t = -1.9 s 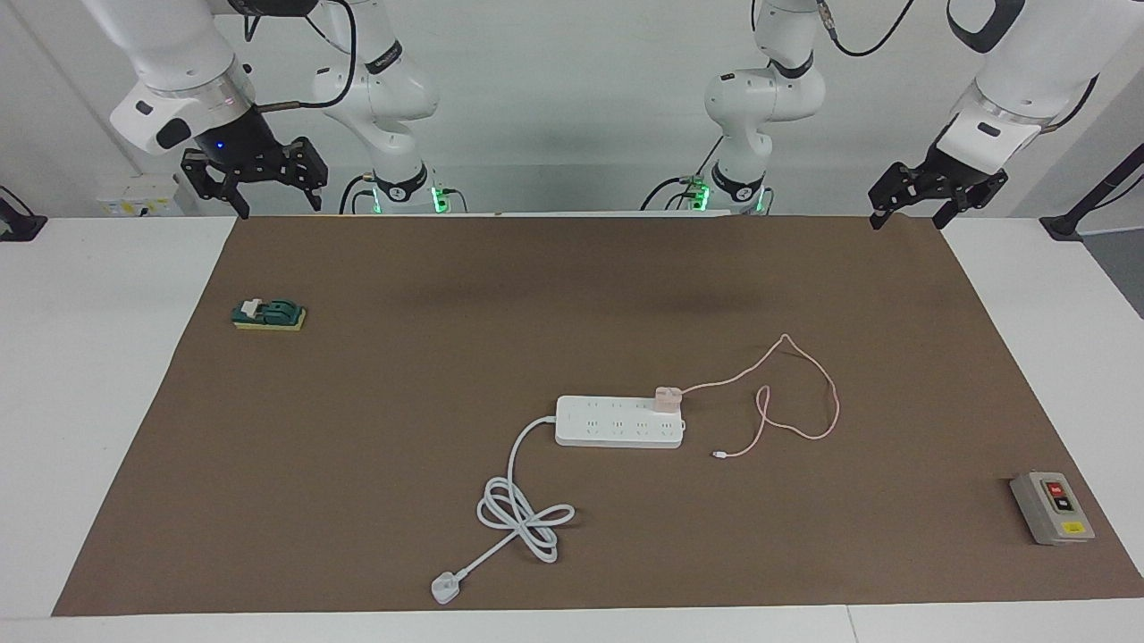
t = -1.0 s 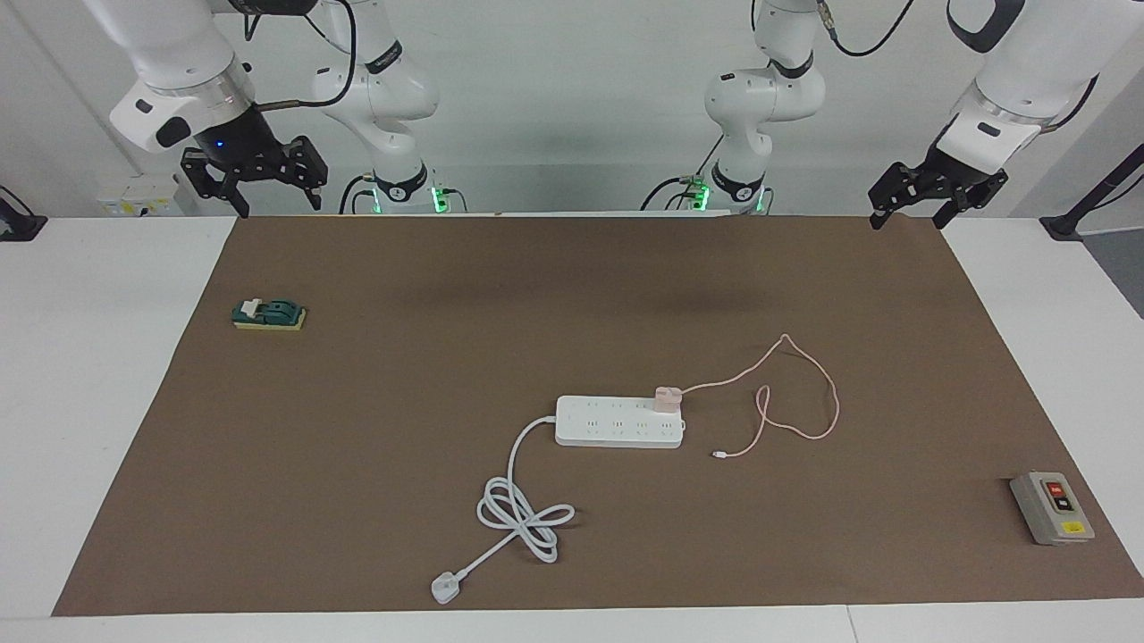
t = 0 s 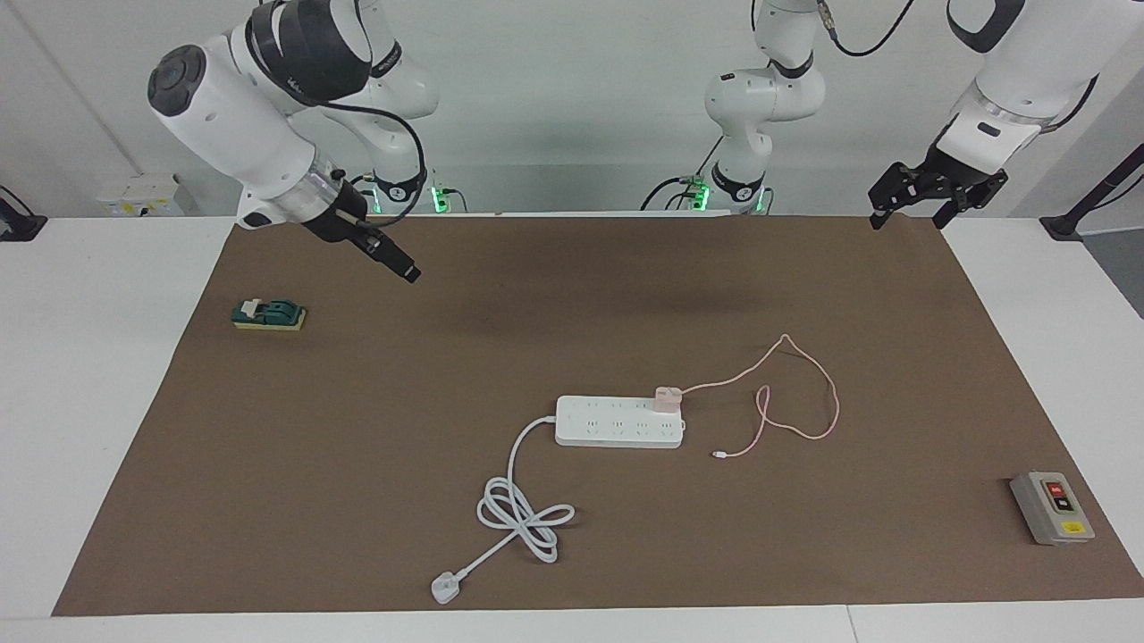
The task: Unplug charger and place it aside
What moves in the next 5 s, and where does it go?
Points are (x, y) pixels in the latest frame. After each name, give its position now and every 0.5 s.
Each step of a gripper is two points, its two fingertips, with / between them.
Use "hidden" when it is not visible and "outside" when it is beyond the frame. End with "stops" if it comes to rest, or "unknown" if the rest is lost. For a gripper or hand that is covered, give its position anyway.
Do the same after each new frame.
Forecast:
robot's left gripper: (879, 224)/(937, 222) (879, 224)/(937, 222) (883, 220)/(941, 218) (875, 225)/(925, 227) (875, 226)/(925, 225) (881, 227)/(936, 222) (874, 233)/(926, 225) (845, 270)/(877, 243) (821, 327)/(818, 282) (789, 385)/(773, 336) (722, 400)/(707, 351)
robot's right gripper: (380, 250)/(414, 275) (459, 303)/(472, 345) (511, 341)/(515, 389) (548, 361)/(549, 411) (571, 382)/(573, 432) (579, 386)/(585, 434) (582, 389)/(589, 436) stops

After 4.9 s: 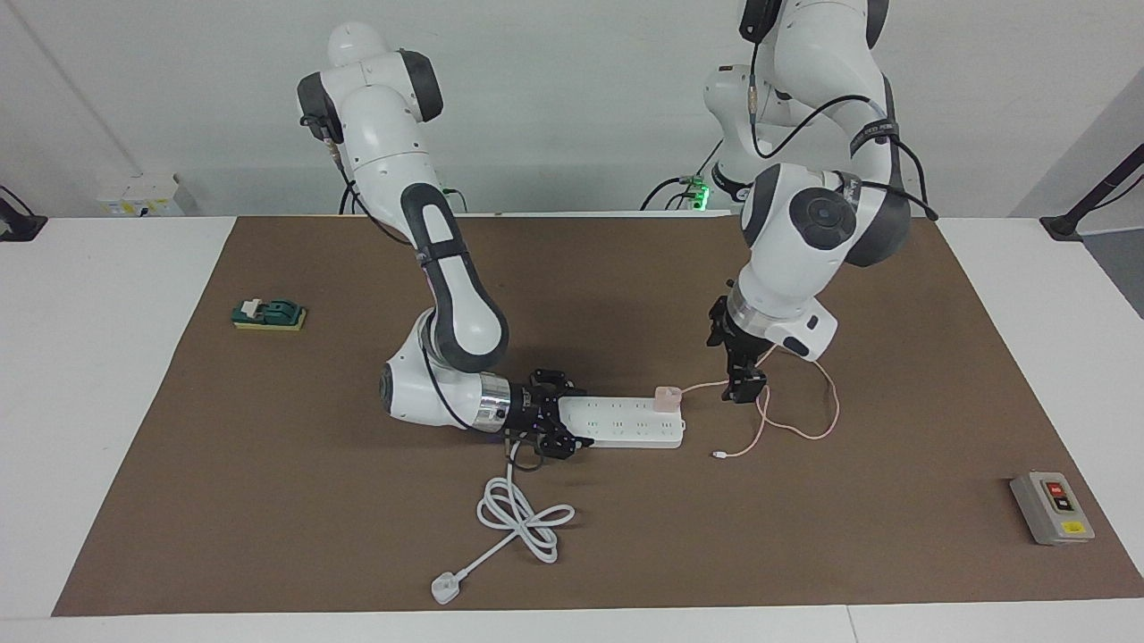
pink charger with cable: (669, 398) (669, 398) (669, 398) (669, 398) (669, 398) (669, 397) (669, 397) (673, 382) (702, 359) (735, 352) (746, 350)
robot's left gripper: (730, 397)/(714, 348) (688, 416)/(676, 368) (675, 418)/(666, 372) (673, 418)/(666, 374) (671, 419)/(666, 380) (670, 409)/(669, 393) (670, 408)/(669, 393) (671, 406)/(670, 391) (699, 358)/(702, 343) (734, 347)/(746, 337) (735, 357)/(751, 352)

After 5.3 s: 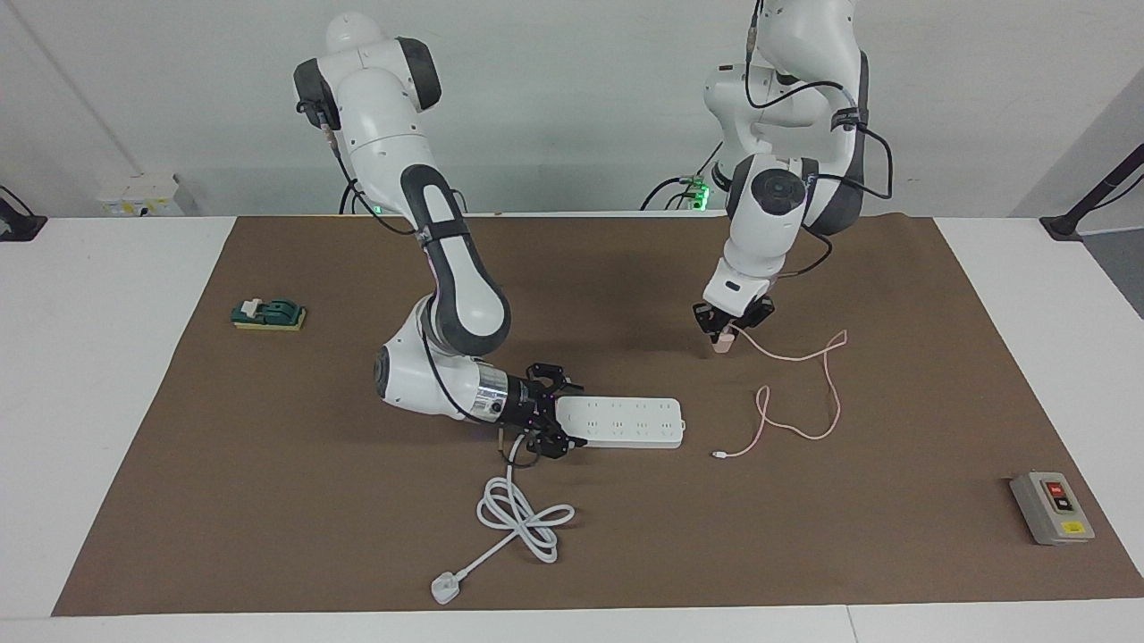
pink charger with cable: (724, 341) (784, 301) (817, 295) (801, 307) stops
robot's left gripper: (715, 341)/(731, 339) (773, 300)/(789, 300) (808, 294)/(824, 296) (792, 306)/(807, 308) (789, 303)/(817, 306) (817, 297)/(859, 299) (856, 276)/(902, 278) (896, 244)/(944, 240) (908, 234)/(958, 227) (916, 254)/(970, 248) (914, 258)/(968, 252)
robot's right gripper: (580, 393)/(584, 441) (572, 370)/(579, 418) (539, 349)/(550, 395) (478, 321)/(494, 363) (437, 309)/(461, 341) (364, 304)/(412, 315) (301, 269)/(364, 267) (274, 240)/(338, 233) (268, 232)/(333, 226) stops

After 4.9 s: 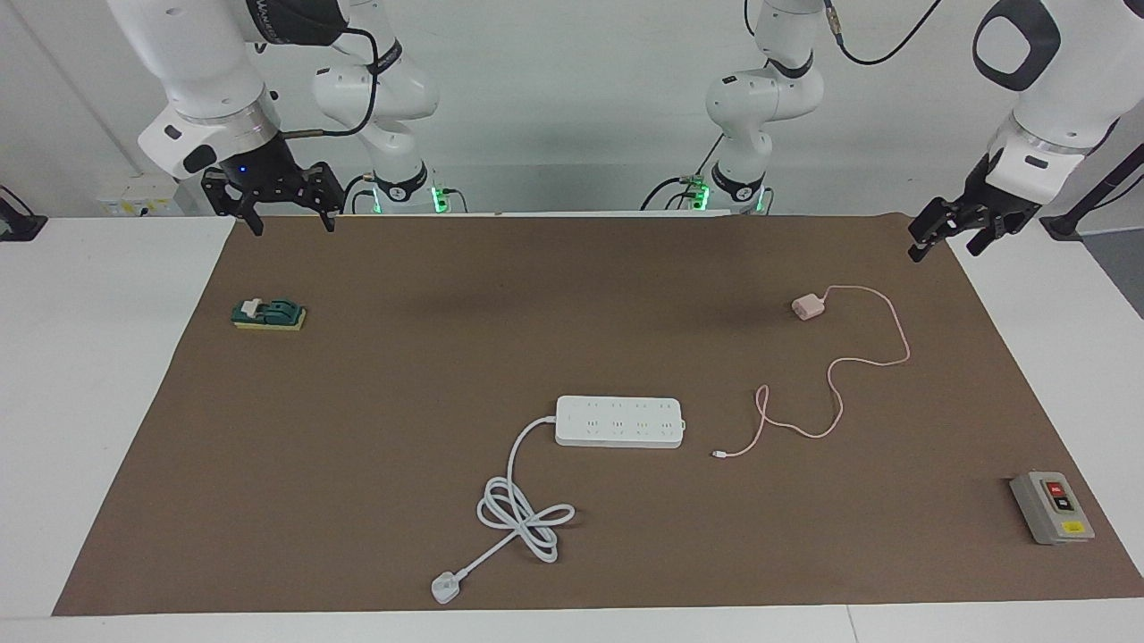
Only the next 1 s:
robot's left gripper: (918, 256)/(972, 250) (887, 263)/(942, 259) (885, 262)/(941, 259)

